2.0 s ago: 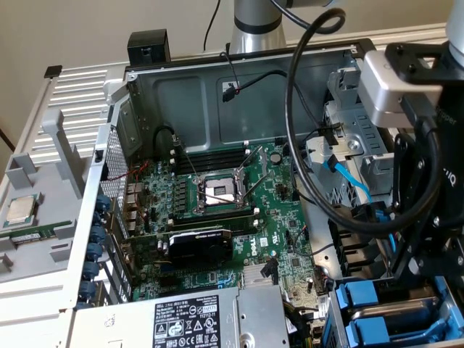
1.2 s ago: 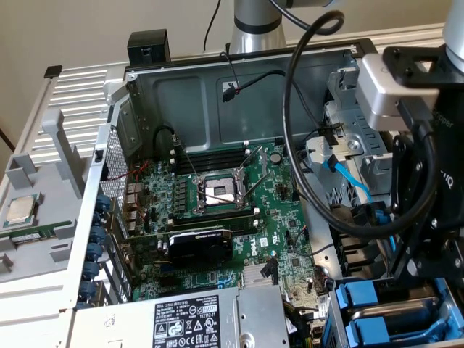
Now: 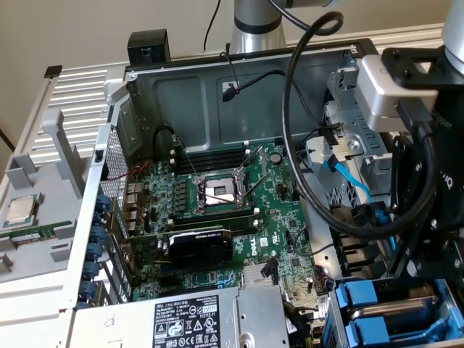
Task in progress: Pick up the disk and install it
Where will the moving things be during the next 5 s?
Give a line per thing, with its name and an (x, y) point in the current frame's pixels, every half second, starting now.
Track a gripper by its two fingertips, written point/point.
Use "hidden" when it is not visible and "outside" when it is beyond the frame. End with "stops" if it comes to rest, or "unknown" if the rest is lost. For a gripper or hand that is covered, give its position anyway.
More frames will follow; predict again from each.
black two-finger gripper: (404, 286)/(399, 277) (407, 289)/(397, 267) (411, 288)/(397, 257) (416, 278)/(401, 246) (420, 269)/(404, 238) (426, 264)/(409, 233) (427, 257)/(410, 226) (425, 249)/(408, 218) (422, 241)/(406, 210) (420, 233)/(405, 202) (410, 226)/(395, 195)

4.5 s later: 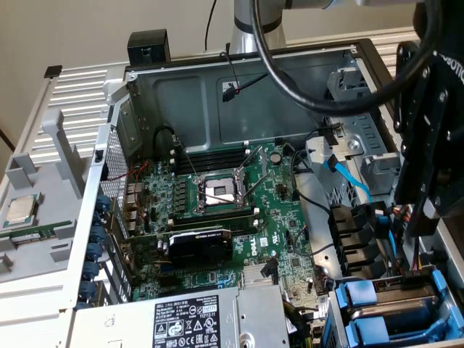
black two-finger gripper: (420, 233)/(405, 202) (410, 226)/(395, 195) (403, 216)/(388, 186) (397, 204)/(382, 176) (395, 201)/(381, 174) (394, 199)/(379, 172) (393, 201)/(378, 174) (392, 203)/(376, 176) (390, 205)/(375, 179) (388, 208)/(373, 182) (386, 212)/(372, 186)

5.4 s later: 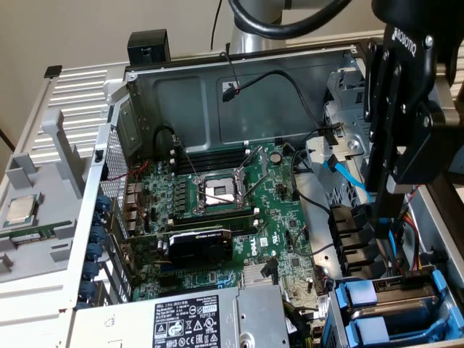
black two-finger gripper: (386, 216)/(372, 190) (385, 221)/(371, 195) (383, 227)/(370, 199) (382, 231)/(369, 204) (381, 234)/(368, 207) (380, 237)/(368, 211) (378, 238)/(369, 216) (375, 234)/(371, 223) (375, 233)/(372, 225) (376, 232)/(373, 224) (379, 230)/(376, 221)

